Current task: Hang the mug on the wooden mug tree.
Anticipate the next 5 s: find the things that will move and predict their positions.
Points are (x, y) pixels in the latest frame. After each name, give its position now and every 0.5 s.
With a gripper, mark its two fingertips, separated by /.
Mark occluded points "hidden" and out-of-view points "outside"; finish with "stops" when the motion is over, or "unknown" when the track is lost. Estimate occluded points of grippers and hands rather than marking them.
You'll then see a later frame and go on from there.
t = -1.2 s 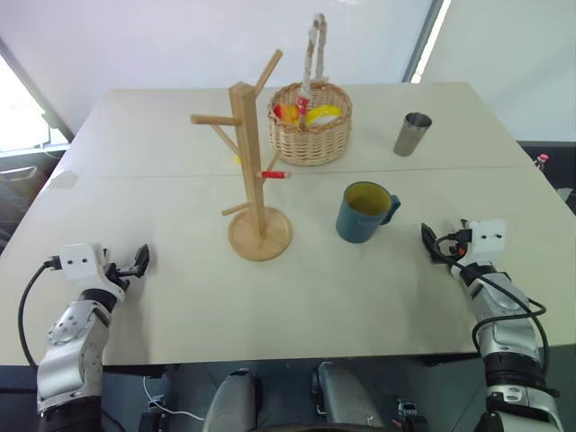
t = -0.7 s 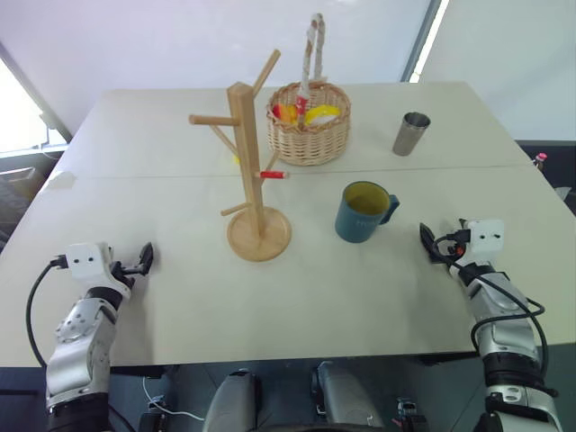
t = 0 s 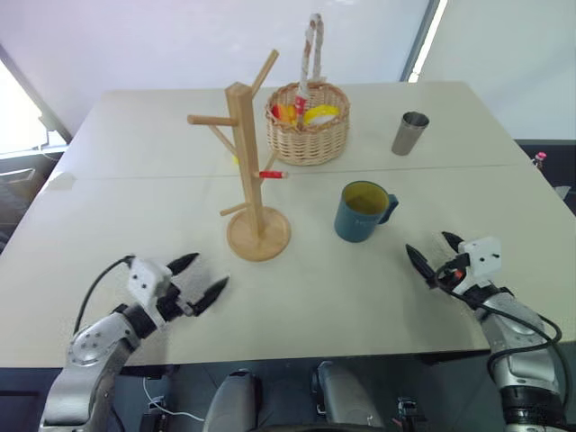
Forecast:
teal mug with yellow interior: (364, 212) (364, 212) (361, 211) (356, 210) (351, 215) (329, 219) (301, 213) (286, 203) (281, 201) (280, 204) (278, 207)
left gripper: (229, 276)/(200, 253) (263, 298)/(238, 265) (268, 302)/(244, 269) (268, 301)/(244, 268) (267, 299)/(242, 266) (252, 283)/(226, 251) (236, 265)/(209, 234) (233, 262)/(206, 231) (233, 258)/(205, 228) (230, 249)/(201, 219) (227, 238)/(195, 210)
right gripper: (406, 244)/(442, 231) (394, 225)/(429, 212) (382, 215)/(415, 200) (374, 209)/(393, 196) (371, 203)/(378, 196) (345, 192)/(347, 186) (311, 175)/(313, 167) (294, 163)/(295, 155) (293, 161)/(297, 151) (327, 161)/(340, 138) (365, 174)/(389, 148)

